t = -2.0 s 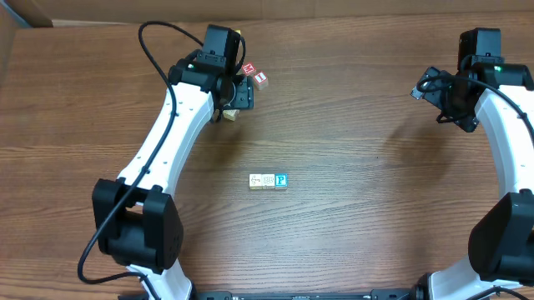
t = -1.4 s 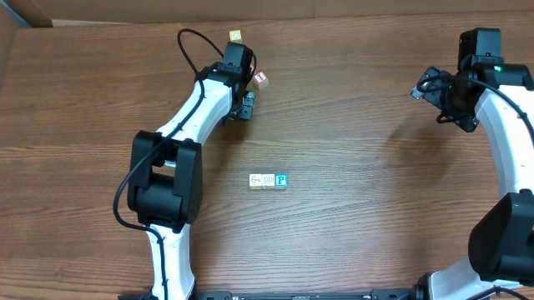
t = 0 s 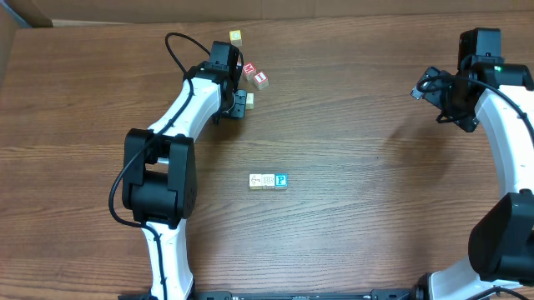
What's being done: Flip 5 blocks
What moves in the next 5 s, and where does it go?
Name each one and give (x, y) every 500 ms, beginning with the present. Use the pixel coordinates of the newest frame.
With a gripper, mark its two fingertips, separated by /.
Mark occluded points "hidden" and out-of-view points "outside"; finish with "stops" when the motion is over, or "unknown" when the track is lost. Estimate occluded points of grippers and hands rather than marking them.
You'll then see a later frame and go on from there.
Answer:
robot's left gripper: (225, 108)/(235, 109) (229, 109)/(234, 110) (215, 105)/(220, 105) (200, 150)/(205, 150) (228, 178)/(232, 177) (231, 183)/(236, 182) (235, 186)/(241, 186) (227, 171)/(241, 169) (224, 193)/(224, 193) (229, 194)/(229, 194) (230, 191)/(231, 191)

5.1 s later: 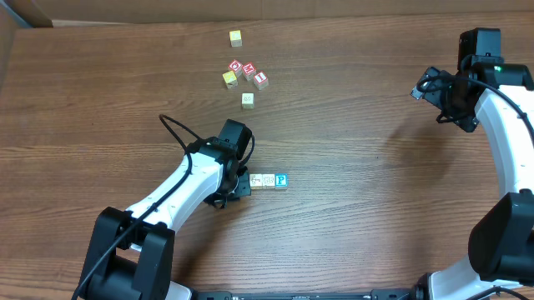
robot's left gripper: (231, 196)/(231, 196) (240, 199)/(241, 199) (241, 195)/(241, 195) (240, 193)/(240, 193) (226, 178)/(226, 178) (227, 178)/(227, 178) (232, 175)/(232, 175) (231, 177)/(231, 177) (195, 134)/(198, 133) (132, 140)/(169, 117) (132, 140)/(169, 117)
robot's right gripper: (419, 92)/(454, 116) (419, 92)/(454, 116) (419, 92)/(454, 116) (419, 92)/(454, 116) (419, 92)/(454, 116) (419, 92)/(454, 116) (419, 92)/(454, 116) (419, 92)/(454, 116) (419, 92)/(454, 116) (419, 92)/(454, 116) (413, 81)/(436, 99)

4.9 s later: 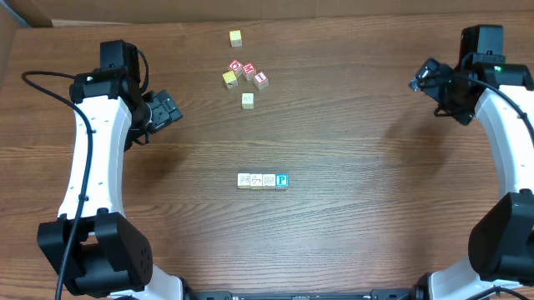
pale wooden block with yellow side: (248, 101) (248, 101) hidden hidden (248, 101) hidden hidden hidden hidden (304, 153) (306, 164)
robot's right gripper: (414, 81)/(448, 106) (352, 87)/(352, 87) (248, 102)/(268, 102) (243, 98)/(266, 96) (225, 49)/(253, 46) (233, 109)/(260, 105) (243, 106)/(255, 104) (240, 99)/(254, 98) (255, 104)/(263, 103) (300, 136)/(311, 135) (300, 178)/(309, 177)

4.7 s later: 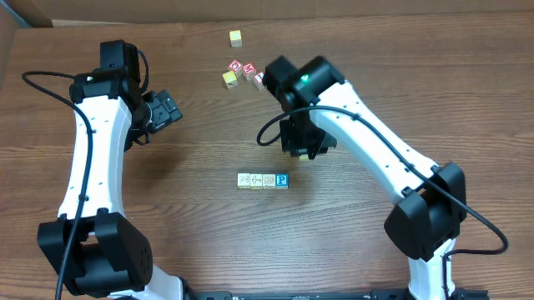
pale wooden block with yellow side: (304, 153) (308, 171) (310, 183) (310, 187) (309, 187) (302, 187) (297, 185) (295, 184) hidden hidden hidden
robot's right gripper: (301, 156)/(311, 155) (301, 182)/(310, 182) (303, 179)/(328, 181) (324, 182)/(324, 182) (320, 192)/(320, 192) (311, 189)/(311, 189) (307, 185)/(308, 185) (304, 184)/(306, 184) (308, 196)/(308, 196) (296, 203)/(296, 203) (294, 199)/(295, 199)

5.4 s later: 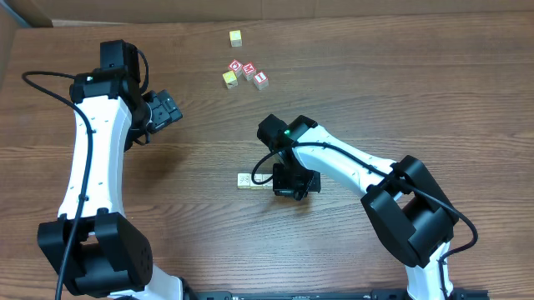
robot's left gripper: (132, 140)/(169, 117) (132, 140)/(169, 117) (132, 140)/(169, 117) (132, 140)/(169, 117) (132, 137)/(169, 114) (184, 137)/(184, 137) (209, 170)/(209, 170) (205, 180)/(205, 180) (214, 177)/(214, 177) (222, 176)/(222, 176) (222, 179)/(223, 179)
robot's right gripper: (294, 197)/(294, 197) (292, 195)/(293, 195) (288, 195)/(290, 195) (315, 144)/(318, 145) (343, 109)/(383, 124) (369, 121)/(369, 121) (347, 150)/(347, 150) (331, 161)/(331, 161) (326, 170)/(327, 170) (318, 169)/(318, 169) (312, 171)/(312, 171)

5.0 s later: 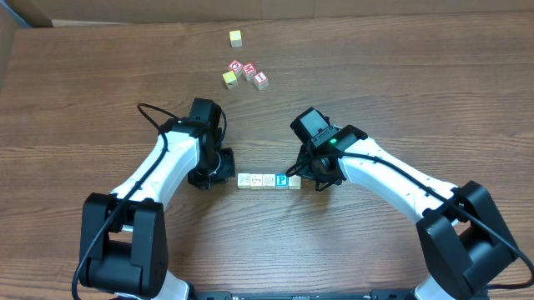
robot's left gripper: (222, 179)/(223, 179) (228, 178)/(228, 178) (228, 180)/(228, 180) (228, 180)/(228, 180) (228, 181)/(228, 181) (231, 182)/(231, 182) (231, 182)/(232, 182) (231, 182)/(232, 182) (232, 182)/(232, 182) (232, 179)/(233, 179) (234, 176)/(234, 176)
robot's right gripper: (312, 171)/(312, 171) (315, 178)/(315, 178) (314, 177)/(314, 177) (310, 180)/(310, 180) (308, 180)/(308, 180) (308, 180)/(308, 180) (309, 182)/(309, 182) (304, 182)/(304, 182) stops

